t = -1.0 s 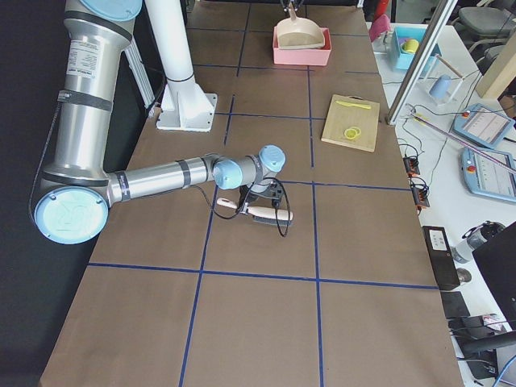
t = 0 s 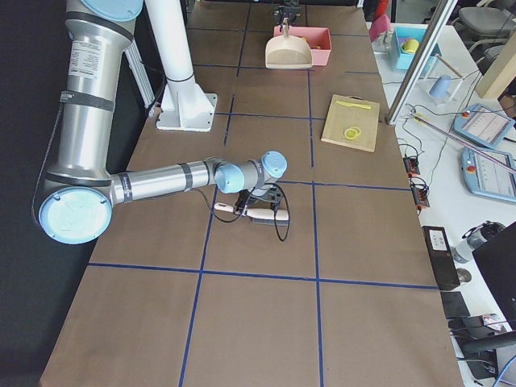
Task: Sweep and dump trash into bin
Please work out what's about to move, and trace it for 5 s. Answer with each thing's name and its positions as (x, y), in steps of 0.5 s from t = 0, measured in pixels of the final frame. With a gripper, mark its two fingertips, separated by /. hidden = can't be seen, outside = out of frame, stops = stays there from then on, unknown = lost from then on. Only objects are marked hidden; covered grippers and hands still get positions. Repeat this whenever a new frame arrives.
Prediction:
beige dustpan: (288, 50) (283, 59) (281, 68) (282, 79) (283, 88) (279, 90) (276, 92) stops
robot's left gripper: (285, 34)/(280, 34) (282, 43)/(277, 43) (281, 50)/(276, 49) (280, 63)/(274, 62) (284, 72)/(278, 72) (284, 73)/(278, 72) (280, 76)/(274, 76) (286, 72)/(273, 72) (292, 66)/(276, 67) (300, 52)/(285, 58) (314, 22)/(303, 33)
robot's right gripper: (237, 206)/(235, 214) (238, 202)/(235, 216) (242, 195)/(239, 215) (256, 196)/(251, 217) (261, 195)/(256, 216) (262, 194)/(257, 215) (262, 195)/(257, 216) (262, 194)/(257, 216) (265, 194)/(260, 215) (275, 192)/(270, 214) (291, 184)/(288, 206)

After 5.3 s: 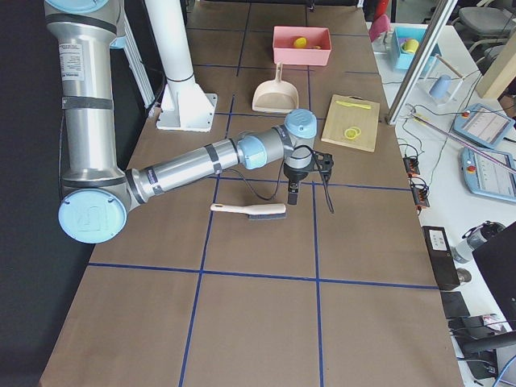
robot's left gripper: (318, 3)/(310, 15) outside outside/(299, 1) stops
robot's right gripper: (295, 182)/(292, 204) (297, 186)/(295, 208) (293, 206)/(294, 230) (285, 224)/(285, 250) (283, 241)/(283, 268) (282, 250)/(279, 278) (279, 243)/(275, 272) (276, 248)/(273, 277) stops

